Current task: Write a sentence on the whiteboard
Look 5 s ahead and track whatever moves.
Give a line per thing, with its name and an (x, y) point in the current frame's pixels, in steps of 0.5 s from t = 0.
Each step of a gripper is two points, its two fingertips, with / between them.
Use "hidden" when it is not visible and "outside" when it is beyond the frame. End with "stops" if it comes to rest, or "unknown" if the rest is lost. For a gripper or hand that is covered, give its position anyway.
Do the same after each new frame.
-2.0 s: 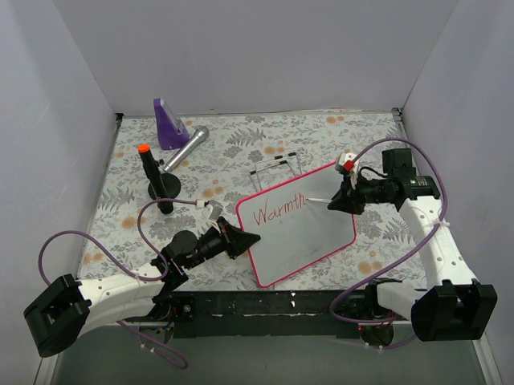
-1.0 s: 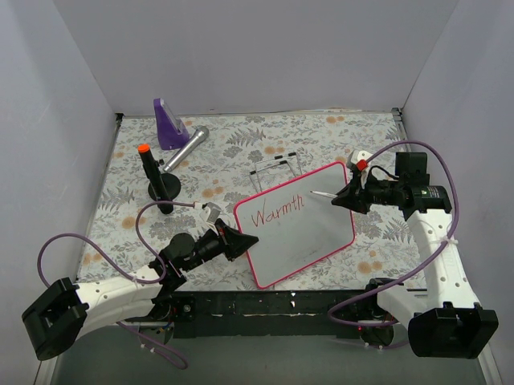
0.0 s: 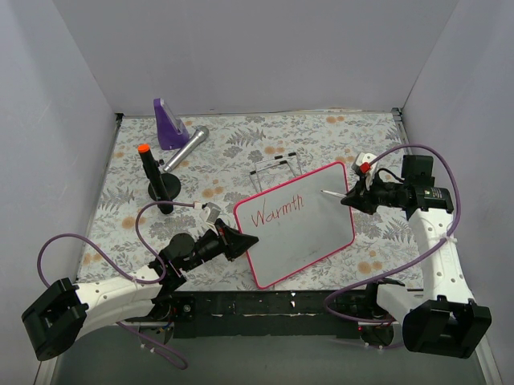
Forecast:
robot's right gripper: (341, 199)/(342, 197) (337, 198)/(338, 197) (333, 193)/(333, 191) (333, 193)/(334, 192) (332, 200)/(333, 199) (331, 202)/(332, 200) (332, 197)/(333, 196) (333, 206)/(334, 204) (335, 207)/(336, 205) (337, 196)/(337, 195) (336, 199)/(337, 197)

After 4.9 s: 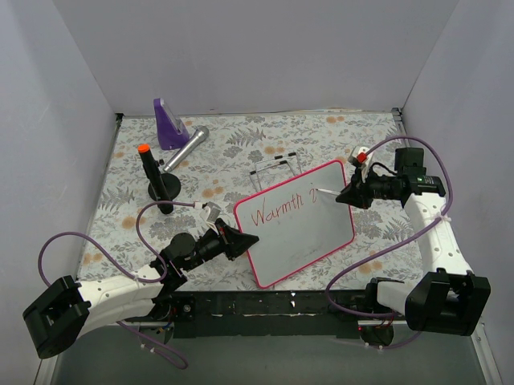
white marker pen: (333, 192) (333, 200) (333, 193) (334, 189) (337, 196) (339, 190) (333, 197) (320, 210) (317, 217) stops
robot's left gripper: (258, 236)/(259, 237) (258, 236)/(259, 237) (258, 236)/(258, 236) (257, 235)/(258, 236) (257, 235)/(258, 236) (257, 235)/(258, 236) (259, 234)/(260, 234) (262, 228)/(263, 229) stops
robot's right gripper: (336, 197)/(337, 195) (336, 207)/(337, 206) (336, 197)/(337, 196) (337, 192)/(338, 191) (340, 198)/(341, 197) (343, 197)/(344, 196) (337, 199)/(338, 197) (322, 215)/(322, 213) (320, 220)/(320, 218) stops

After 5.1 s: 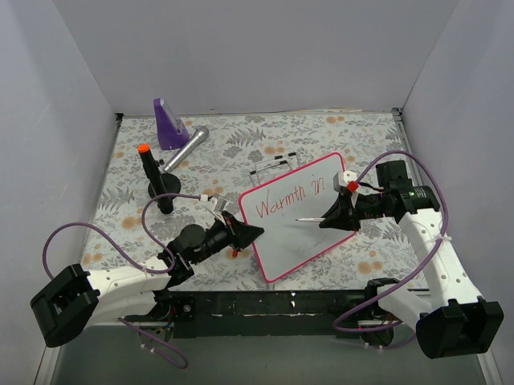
white marker pen: (314, 220) (302, 220) (291, 221) (289, 218) (291, 222) (291, 214) (291, 216) (295, 227) (291, 222) (289, 217) (293, 215)
robot's right gripper: (318, 222)/(318, 220) (303, 231)/(303, 229) (294, 223)/(294, 221) (293, 221)/(293, 219) (295, 224)/(295, 222) (294, 217)/(295, 215) (295, 218)/(295, 216) (299, 230)/(299, 228) (295, 234)/(295, 232) (293, 219)/(293, 216) (299, 216)/(299, 215)

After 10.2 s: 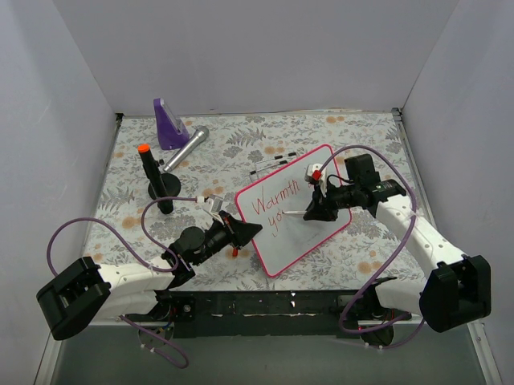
white marker pen: (300, 213) (301, 215) (303, 211) (303, 210) (304, 212) (306, 211) (306, 207) (306, 209) (308, 214) (308, 212) (308, 206)
robot's right gripper: (303, 215)/(303, 213) (305, 220)/(305, 219) (306, 214)/(307, 212) (306, 212)/(306, 210) (307, 215)/(307, 214) (310, 215)/(310, 214) (309, 210)/(309, 208) (309, 210)/(309, 208) (312, 219)/(312, 217) (311, 215)/(311, 213) (311, 209)/(312, 207)

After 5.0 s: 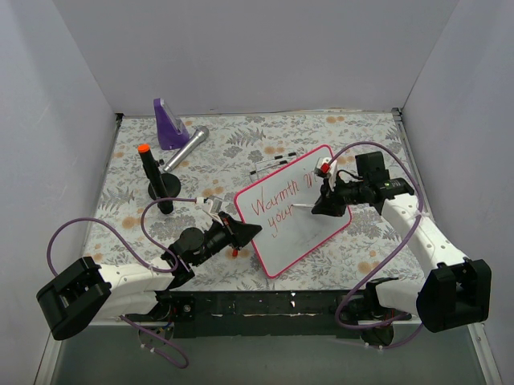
white marker pen: (308, 205) (315, 202) (318, 203) stops
robot's right gripper: (312, 209)/(312, 207) (314, 209)/(314, 207) (324, 207)/(325, 205) (325, 208)/(325, 206) (324, 212)/(325, 210) (325, 212)/(325, 210) (326, 208)/(327, 207) (325, 208)/(326, 206) (325, 208)/(325, 206) (325, 203)/(325, 201) (321, 209)/(322, 208)

